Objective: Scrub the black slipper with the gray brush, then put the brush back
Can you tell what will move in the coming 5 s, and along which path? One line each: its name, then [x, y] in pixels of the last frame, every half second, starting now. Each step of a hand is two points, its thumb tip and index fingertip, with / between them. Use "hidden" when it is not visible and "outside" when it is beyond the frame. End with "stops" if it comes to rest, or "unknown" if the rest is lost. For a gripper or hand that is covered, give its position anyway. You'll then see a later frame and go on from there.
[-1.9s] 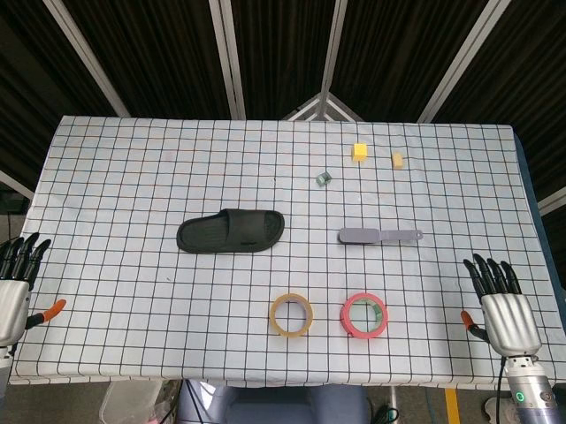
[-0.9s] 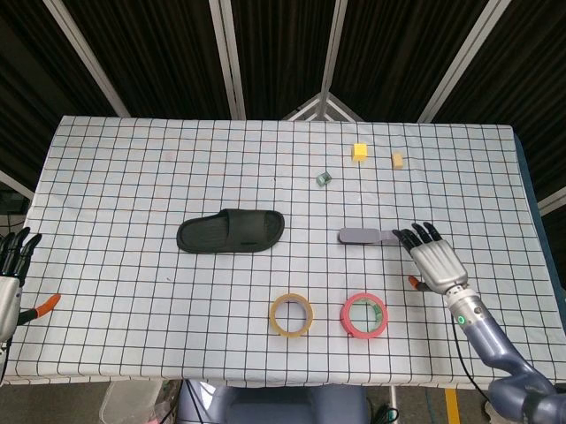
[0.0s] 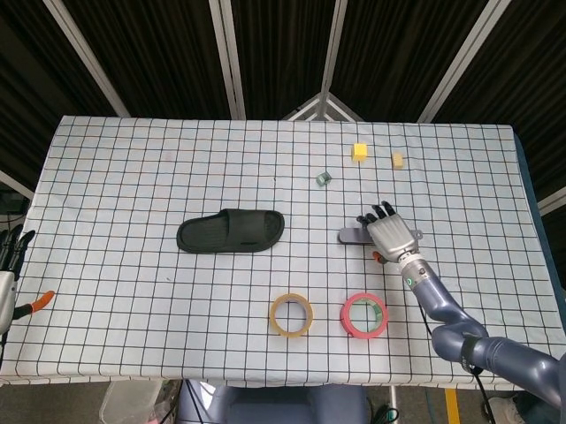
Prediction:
gray brush: [378, 236] [378, 236] [378, 236] [379, 235] [379, 235] [375, 236] [361, 230] [332, 227] [296, 227] [277, 225] [266, 222]
left robot hand: [53, 292]/[34, 231] [53, 292]/[34, 231] [53, 292]/[34, 231] [53, 293]/[35, 232] [54, 294]/[37, 233] [67, 291]/[55, 232] [110, 277]/[113, 226] [147, 265]/[159, 219] [171, 262]/[185, 219] [177, 267]/[191, 225] [179, 266]/[191, 225]
right robot hand: [374, 253]/[357, 218] [363, 249]/[348, 217] [359, 248]/[346, 220] [360, 247]/[347, 221] [361, 248]/[349, 222] [357, 247]/[345, 222] [342, 242]/[330, 218] [313, 240]/[303, 215] [277, 240]/[270, 213] [257, 238]/[251, 212] [247, 236]/[239, 210]

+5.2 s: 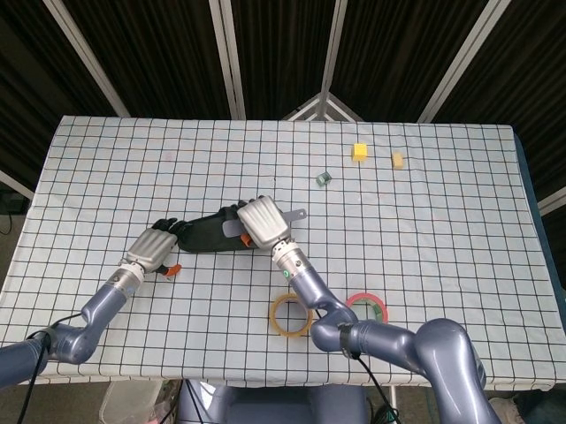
gray brush: [263, 222] [265, 224] [281, 218] [275, 224] [269, 228] [279, 223] [280, 225] [274, 229] [320, 218] [389, 225] [411, 252]
black slipper: [230, 230] [231, 231] [231, 231] [231, 232] [231, 232] [233, 232] [236, 231] [241, 231] stops
left robot hand: [180, 266]/[191, 224] [180, 266]/[192, 225] [180, 267]/[192, 226] [180, 265]/[192, 226] [181, 266]/[193, 226] [182, 267]/[194, 227] [184, 269]/[198, 229] [190, 271]/[203, 231] [179, 277]/[189, 229] [138, 286]/[135, 228] [107, 292]/[93, 234]
right robot hand: [243, 235]/[235, 209] [246, 237]/[238, 211] [262, 232]/[250, 208] [254, 238]/[243, 214] [248, 243]/[236, 218] [258, 237]/[248, 212] [260, 240]/[249, 214] [255, 246]/[244, 218] [298, 232]/[290, 204] [364, 232]/[360, 206] [386, 259]/[382, 232]

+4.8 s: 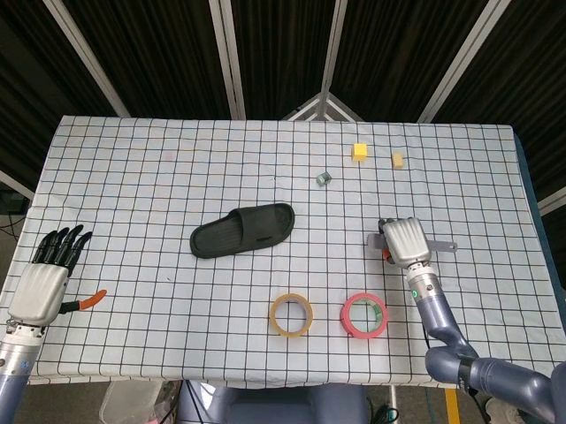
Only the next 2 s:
gray brush: [410, 244] [411, 264] [409, 258] [409, 251] [409, 251]
left robot hand: [105, 291]/[91, 233] [109, 293]/[96, 235] [111, 296]/[97, 237] [109, 302]/[96, 241] [76, 307]/[47, 247]
right robot hand: [386, 251]/[381, 224] [386, 270]/[383, 243] [393, 257]/[379, 225] [398, 261]/[384, 227] [461, 303]/[467, 254]

